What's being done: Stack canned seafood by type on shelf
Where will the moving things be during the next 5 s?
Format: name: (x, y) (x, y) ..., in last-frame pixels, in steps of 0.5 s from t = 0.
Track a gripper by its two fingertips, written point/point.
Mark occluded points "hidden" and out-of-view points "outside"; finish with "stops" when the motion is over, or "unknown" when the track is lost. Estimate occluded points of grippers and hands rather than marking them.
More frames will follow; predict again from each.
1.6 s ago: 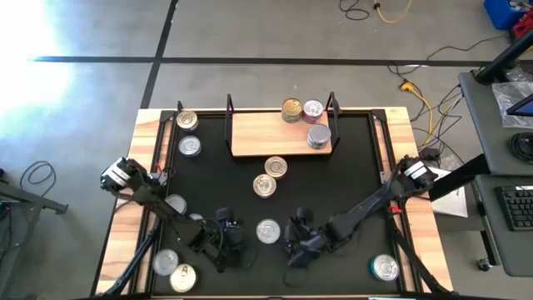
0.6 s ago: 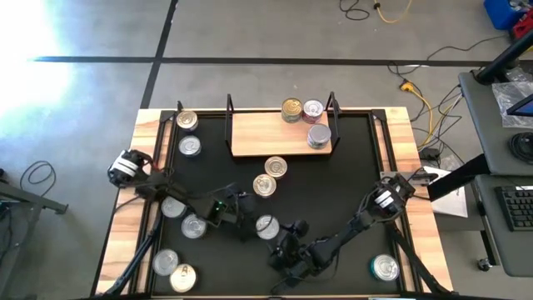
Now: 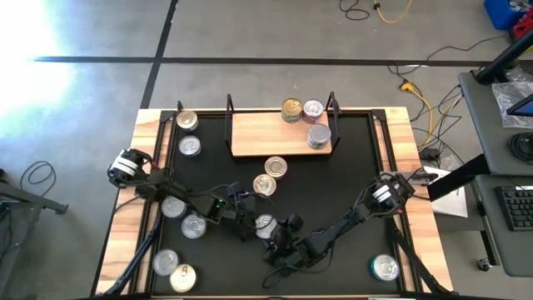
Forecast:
silver tuna can: (266, 227) (266, 227) (266, 228) (266, 229) (266, 225) (266, 195) (266, 165) (269, 142) (274, 143) stops
left gripper: (259, 217)/(257, 220) (259, 217)/(257, 220) (259, 217)/(258, 220) (262, 217)/(260, 220) (261, 212)/(260, 215) (251, 184)/(250, 188) (242, 157)/(241, 160) (241, 134)/(241, 137) (259, 124)/(258, 127) (270, 133)/(269, 136) (271, 134)/(270, 137)
right gripper: (266, 240)/(269, 238) (266, 240)/(269, 238) (266, 240)/(268, 238) (266, 243)/(268, 240) (265, 238)/(267, 236) (262, 208)/(264, 205) (259, 177)/(260, 174) (260, 155)/(260, 152) (267, 156)/(267, 152) stops

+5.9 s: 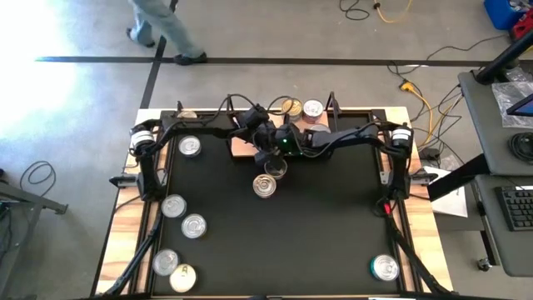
right gripper: (267, 157)/(267, 153) (267, 157)/(267, 153) (268, 157)/(268, 153) (268, 157)/(268, 153) (269, 157)/(269, 153) (269, 157)/(269, 153) (273, 154)/(273, 151) (277, 151)/(277, 148) (279, 149)/(279, 146) (280, 148)/(280, 145) (281, 146)/(281, 143)

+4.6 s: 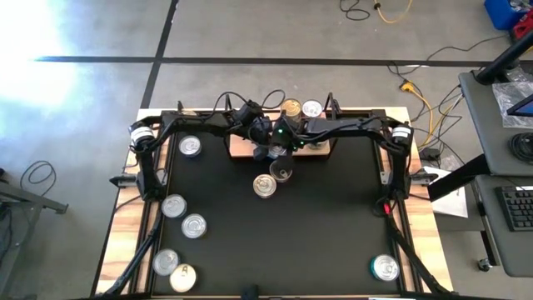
silver tuna can: (277, 148) (277, 148) (277, 146) (276, 144) (276, 142) (275, 142) (274, 141) (274, 140) (282, 139) (291, 138) (291, 139)
left gripper: (268, 138)/(266, 141) (268, 137)/(266, 140) (270, 135)/(267, 138) (271, 133)/(268, 136) (272, 132)/(269, 134) (272, 130)/(269, 133) (269, 123)/(267, 126) (249, 123)/(249, 125) (237, 123)/(236, 126) (228, 122)/(227, 126) (228, 122)/(227, 126)
right gripper: (281, 148)/(281, 144) (281, 146)/(281, 142) (281, 145)/(281, 142) (281, 145)/(281, 141) (281, 142)/(281, 139) (277, 136)/(277, 133) (269, 130)/(269, 127) (266, 132)/(266, 129) (272, 133)/(272, 130) (278, 133)/(278, 130) (279, 133)/(279, 129)

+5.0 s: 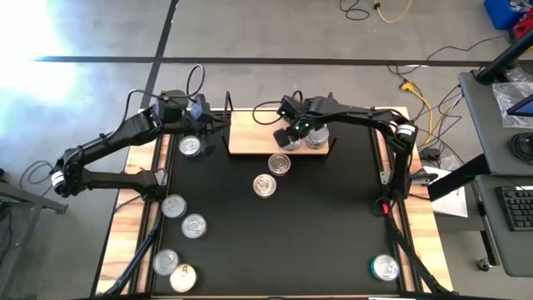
left gripper: (228, 122)/(227, 126) (222, 120)/(222, 123) (211, 136)/(209, 139) (204, 166)/(202, 169) (208, 195)/(207, 198) (209, 237)/(206, 240) (206, 271)/(203, 274) (200, 278)/(197, 280) (203, 258)/(200, 261) (206, 239)/(203, 242) (213, 225)/(210, 228)
right gripper: (279, 133)/(279, 129) (279, 137)/(279, 133) (278, 128)/(278, 125) (265, 160)/(265, 157) (281, 197)/(282, 194) (309, 248)/(311, 245) (333, 270)/(335, 267) (342, 271)/(345, 268) (330, 268)/(332, 265) (317, 264)/(320, 261) (306, 261)/(309, 258)

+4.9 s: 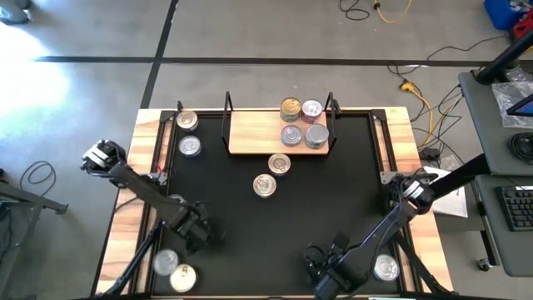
silver tuna can: hidden (226, 220) (242, 223) (242, 223) (246, 223) (255, 225) (262, 227) (261, 228) (250, 234) stops
left gripper: (210, 225)/(207, 228) (224, 223)/(222, 226) (232, 227)/(232, 231) (220, 226)/(219, 230) (218, 225)/(217, 229) (231, 224)/(231, 227) (246, 223)/(245, 227) (252, 221)/(251, 224) (236, 212)/(234, 216) (229, 236)/(227, 239) (238, 239)/(237, 242)
right gripper: (307, 262)/(310, 258) (302, 260)/(305, 257) (294, 254)/(297, 251) (288, 247)/(290, 244) (283, 241)/(285, 238) (282, 238)/(283, 234) (276, 231)/(277, 227) (267, 227)/(268, 223) (266, 229)/(266, 226) (262, 223)/(262, 220) (259, 221)/(259, 218)

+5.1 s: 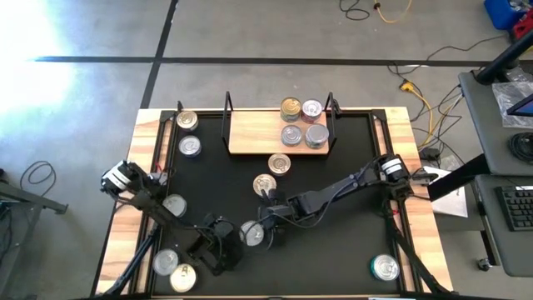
left gripper: (241, 238)/(240, 242) (239, 236)/(238, 239) (217, 247)/(215, 250) (224, 245)/(222, 248) (230, 243)/(229, 246) (237, 241)/(236, 244) (241, 235)/(240, 239) (244, 228)/(242, 231) (246, 220)/(245, 223) (253, 219)/(251, 222) (254, 219)/(252, 223)
right gripper: (258, 221)/(258, 217) (266, 230)/(266, 227) (269, 231)/(269, 228) (269, 231)/(269, 228) (269, 232)/(269, 229) (269, 234)/(270, 230) (267, 238)/(268, 234) (263, 244)/(264, 241) (259, 249)/(261, 247) stops

